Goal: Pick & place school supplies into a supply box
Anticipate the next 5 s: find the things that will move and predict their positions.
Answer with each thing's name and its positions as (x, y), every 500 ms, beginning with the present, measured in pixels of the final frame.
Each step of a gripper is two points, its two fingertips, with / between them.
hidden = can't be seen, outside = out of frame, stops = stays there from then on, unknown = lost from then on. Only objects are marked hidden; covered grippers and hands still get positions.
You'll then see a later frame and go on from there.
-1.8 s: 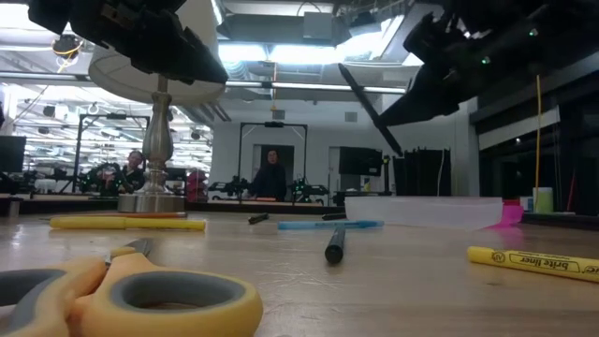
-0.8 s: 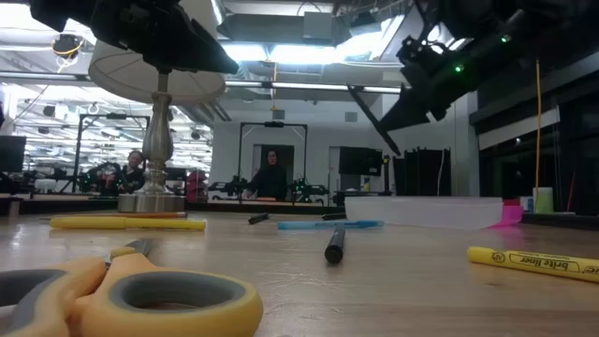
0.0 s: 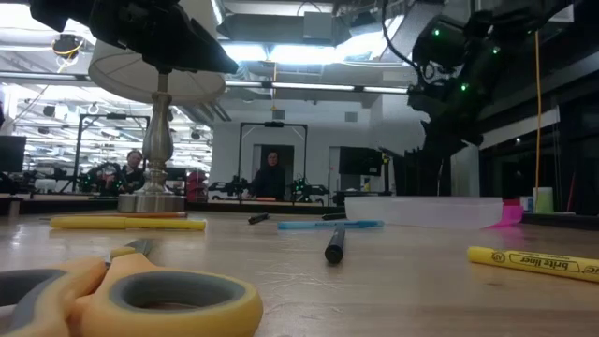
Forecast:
black pen: (417, 162) (417, 183) (416, 199) (415, 206) (414, 214) stops
robot's left gripper: (235, 67)/(235, 67) (235, 67)/(235, 67) (235, 67)/(235, 67) (231, 76)/(231, 75) (231, 76)/(231, 76) (229, 66)/(229, 66) (205, 74)/(205, 74) (204, 70)/(204, 70) (207, 58)/(207, 58) (217, 78)/(217, 78) (218, 79)/(218, 79)
robot's right gripper: (420, 172)/(421, 173) (422, 203)/(423, 204) (422, 204)/(424, 204) (422, 204)/(424, 204) (420, 203)/(426, 204) (416, 186)/(420, 188) (386, 137)/(387, 137) (351, 101)/(351, 102) (343, 99)/(343, 100) (325, 126)/(325, 126) (328, 142)/(328, 142)

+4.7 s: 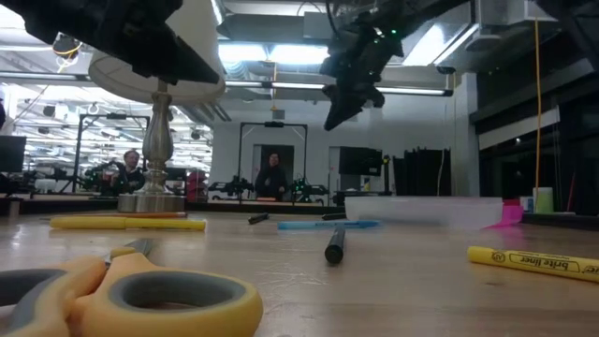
black pen: (338, 216) (338, 216) (338, 216) (338, 216) (338, 216) (338, 216) (338, 216) (337, 216) (336, 216) (337, 208) (333, 179)
robot's right gripper: (327, 130)/(327, 130) (326, 148)/(325, 148) (326, 147)/(323, 146) (331, 148)/(322, 147) (334, 188)/(324, 187) (339, 203)/(328, 202) (343, 217)/(332, 215) (343, 220)/(332, 218) (340, 220)/(338, 220) (339, 216)/(337, 215) (338, 181)/(336, 181)

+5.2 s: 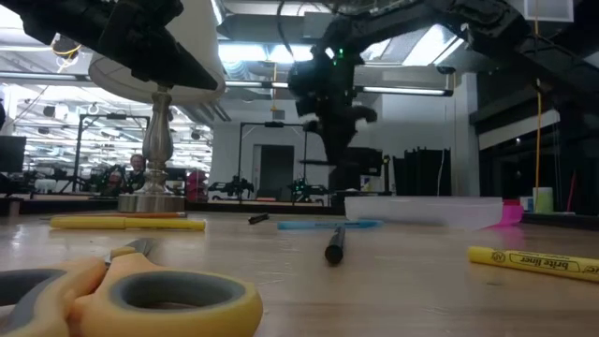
black pen: (330, 163) (332, 132) (336, 123) (340, 129) (343, 135) (366, 117) (374, 118) (407, 128) (428, 145) (434, 170) (426, 192)
robot's right gripper: (334, 164)/(332, 164) (334, 127)/(333, 128) (331, 129)/(331, 130) (330, 159)/(329, 159) (344, 136)/(344, 136) (364, 117)/(364, 117) (372, 118)/(372, 119) (404, 136)/(405, 137) (436, 143)/(437, 144) (425, 169)/(426, 170) (420, 197)/(422, 197)

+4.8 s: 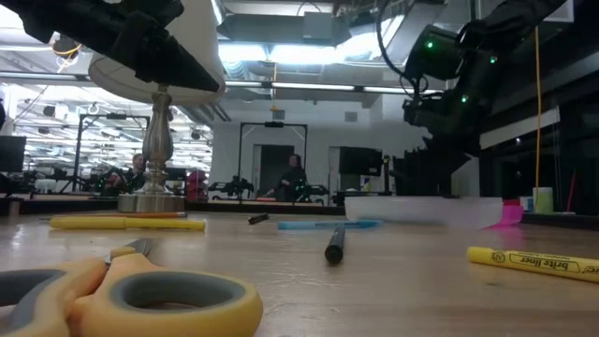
black pen: (431, 188) (418, 197) (418, 206) (418, 214) stops
robot's left gripper: (218, 87)/(218, 87) (218, 87)/(218, 87) (218, 87)/(218, 87) (218, 87)/(218, 87) (214, 93)/(214, 93) (171, 140)/(171, 140) (151, 157)/(152, 157) (116, 172)/(121, 173) (93, 190)/(100, 193) (109, 200)/(116, 202) (111, 201)/(118, 202)
robot's right gripper: (424, 190)/(425, 190) (421, 201)/(423, 201) (421, 202)/(424, 201) (403, 148)/(403, 148) (398, 132)/(398, 132) (390, 116)/(390, 116) stops

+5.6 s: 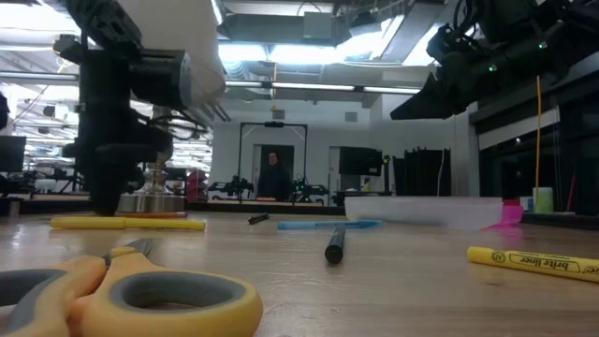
orange pencil: (115, 216) (115, 216) (119, 215) (156, 191) (226, 127) (263, 90) (269, 75) (278, 51) (300, 51) stops
robot's left gripper: (104, 214)/(110, 216) (101, 222)/(104, 224) (104, 221)/(105, 222) (154, 191)/(154, 191) (234, 134)/(234, 133) (257, 96)/(257, 96) (258, 95)/(258, 95) (274, 61)/(274, 60) (300, 56)/(300, 56) stops
robot's right gripper: (390, 116)/(390, 117) (390, 116)/(390, 117) (390, 117)/(390, 117) (391, 117)/(391, 118) (391, 117)/(391, 118) (391, 117)/(391, 118) (390, 117)/(391, 118) (378, 82)/(378, 84) (361, 55)/(360, 57) (324, 36)/(322, 38) (314, 25)/(310, 35)

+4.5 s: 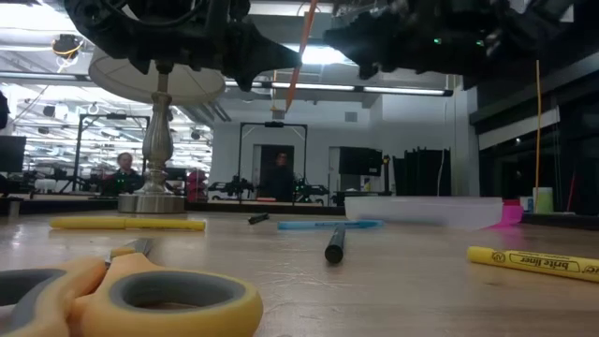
orange pencil: (301, 52) (301, 51) (301, 51) (301, 50) (301, 49) (301, 48) (301, 48) (306, 81) (334, 114) (375, 143) (398, 168)
robot's left gripper: (300, 59)/(300, 58) (300, 60)/(300, 59) (300, 60)/(300, 59) (299, 60)/(300, 60) (300, 57)/(300, 56) (300, 58)/(300, 56) (297, 49)/(297, 41) (253, 43)/(249, 35) (253, 45)/(249, 38) stops
robot's right gripper: (324, 36)/(322, 38) (314, 25)/(310, 35) (308, 21)/(305, 32) (293, 28)/(291, 38) (293, 26)/(292, 30) (293, 24)/(293, 26) (293, 24)/(292, 27) (293, 74)/(293, 76) (322, 116)/(323, 117) (363, 146)/(365, 146) (392, 181)/(393, 181)

